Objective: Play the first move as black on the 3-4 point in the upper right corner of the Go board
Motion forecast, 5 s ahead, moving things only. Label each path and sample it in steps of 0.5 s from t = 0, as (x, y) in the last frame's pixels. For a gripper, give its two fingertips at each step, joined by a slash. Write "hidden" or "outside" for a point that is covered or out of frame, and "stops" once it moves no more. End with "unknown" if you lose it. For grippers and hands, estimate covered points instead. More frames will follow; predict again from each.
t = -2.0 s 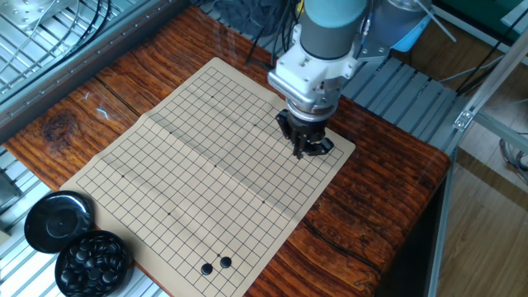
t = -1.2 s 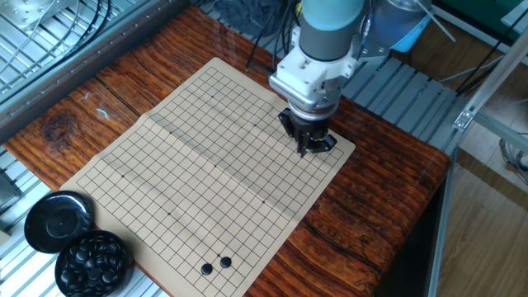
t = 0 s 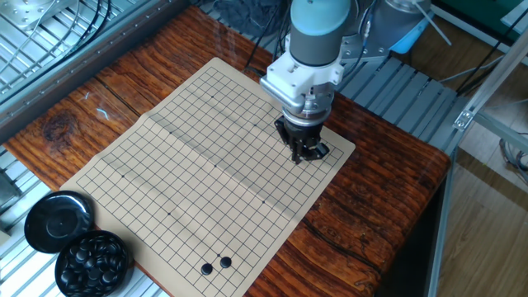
gripper: (300, 160)/(300, 159) (294, 156)/(293, 156) (291, 152)/(290, 151) (294, 149)/(293, 149) (299, 151)/(299, 151) (302, 155)/(302, 155) (304, 158)/(303, 158) (307, 161)/(306, 161) (309, 155)/(309, 155) (307, 156)/(306, 155) (305, 158)/(305, 158)

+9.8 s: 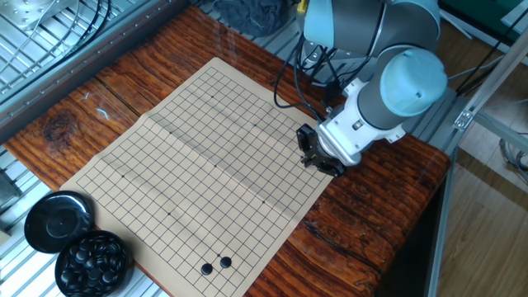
gripper: (310, 162)/(307, 159) (309, 163)/(305, 158) (309, 165)/(302, 157) (311, 168)/(303, 159) (313, 174)/(304, 165) (311, 175)/(301, 166) (311, 173)/(299, 163) (311, 171)/(300, 161) (311, 171)/(299, 160) (315, 172)/(299, 159) (315, 166)/(298, 154)

